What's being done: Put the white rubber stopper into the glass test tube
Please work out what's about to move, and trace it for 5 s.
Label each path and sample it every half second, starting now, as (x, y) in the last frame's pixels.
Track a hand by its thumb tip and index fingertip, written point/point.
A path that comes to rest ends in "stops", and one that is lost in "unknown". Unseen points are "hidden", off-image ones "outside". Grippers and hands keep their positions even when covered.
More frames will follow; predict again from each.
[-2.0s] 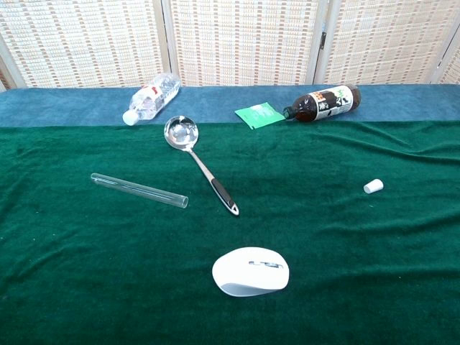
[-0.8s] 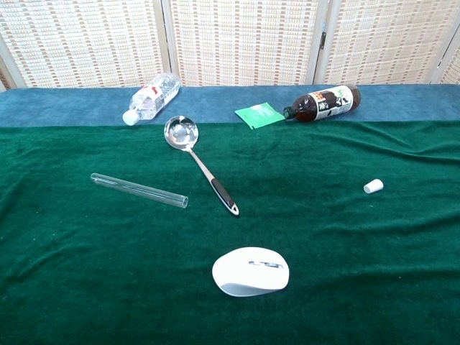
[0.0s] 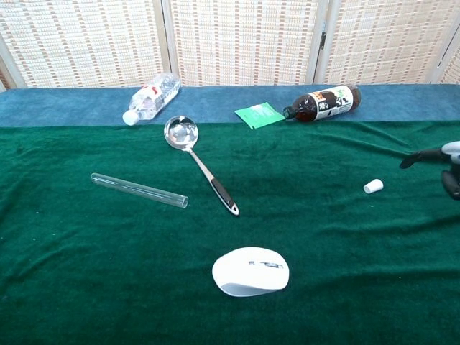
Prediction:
white rubber stopper: (373, 186) (373, 186) (366, 189) (365, 190) (365, 190) (365, 190) (365, 190) (365, 190) (365, 190) (366, 181) (414, 133)
right robot hand: (446, 173)/(402, 167) (417, 181)/(380, 179) (406, 182)/(366, 181) (410, 181)/(369, 167) (421, 177)/(382, 124) (403, 187)/(380, 158) (378, 190)/(365, 174) (370, 193)/(360, 180) (368, 193)/(360, 182) (370, 185)/(363, 173) (418, 136)/(413, 124)

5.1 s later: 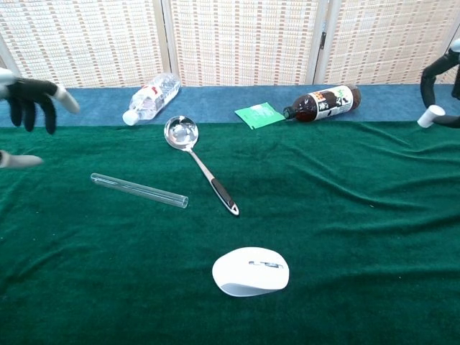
white rubber stopper: (431, 116) (444, 125) (448, 133) (448, 138) (449, 141) (447, 141) (444, 137) (416, 109) (329, 75) (270, 70) (250, 75)
glass test tube: (139, 190) (139, 190) (139, 190) (139, 190) (139, 190) (139, 190) (137, 189) (146, 171) (174, 149) (197, 142) (205, 142)
left robot hand: (40, 160)/(77, 111) (107, 179)/(133, 150) (147, 190)/(159, 179) (147, 201)/(157, 186) (144, 198)/(153, 185) (139, 196)/(146, 185) (137, 195)/(143, 184) (144, 176)/(150, 164) (170, 156)/(176, 143) (192, 150)/(197, 138) (201, 150)/(205, 138)
right robot hand: (436, 119)/(431, 107) (448, 128)/(443, 116) (454, 136)/(448, 124) (453, 142)/(448, 130) (454, 144)/(449, 132) (452, 144)/(446, 132) (449, 140)/(443, 128) (422, 113)/(416, 100) (337, 78)/(328, 63) (278, 73)/(268, 57) (259, 78)/(248, 62)

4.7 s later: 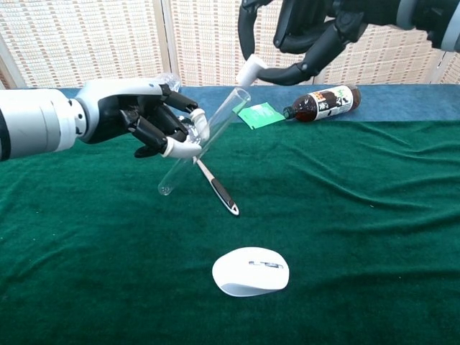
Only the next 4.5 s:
white rubber stopper: (251, 71) (250, 78) (248, 85) (242, 95) (237, 105) (238, 109) (229, 137) (191, 183) (171, 194) (167, 193)
glass test tube: (205, 141) (205, 142) (205, 144) (200, 148) (193, 153) (193, 156) (177, 157) (138, 166) (121, 180) (118, 189)
left robot hand: (200, 149)/(205, 137) (201, 151)/(206, 139) (201, 152)/(206, 140) (199, 152)/(203, 141) (195, 153)/(199, 141) (194, 155)/(198, 144) (176, 159)/(180, 145) (144, 172)/(149, 161) (126, 187)/(131, 177) (111, 185)/(129, 162)
right robot hand: (259, 74)/(249, 58) (259, 81)/(248, 65) (257, 88)/(247, 72) (250, 98)/(239, 83) (244, 109)/(234, 94) (245, 112)/(236, 98) (256, 90)/(214, 42) (354, 65)/(316, 19) (426, 83)/(389, 38) (459, 86)/(436, 41)

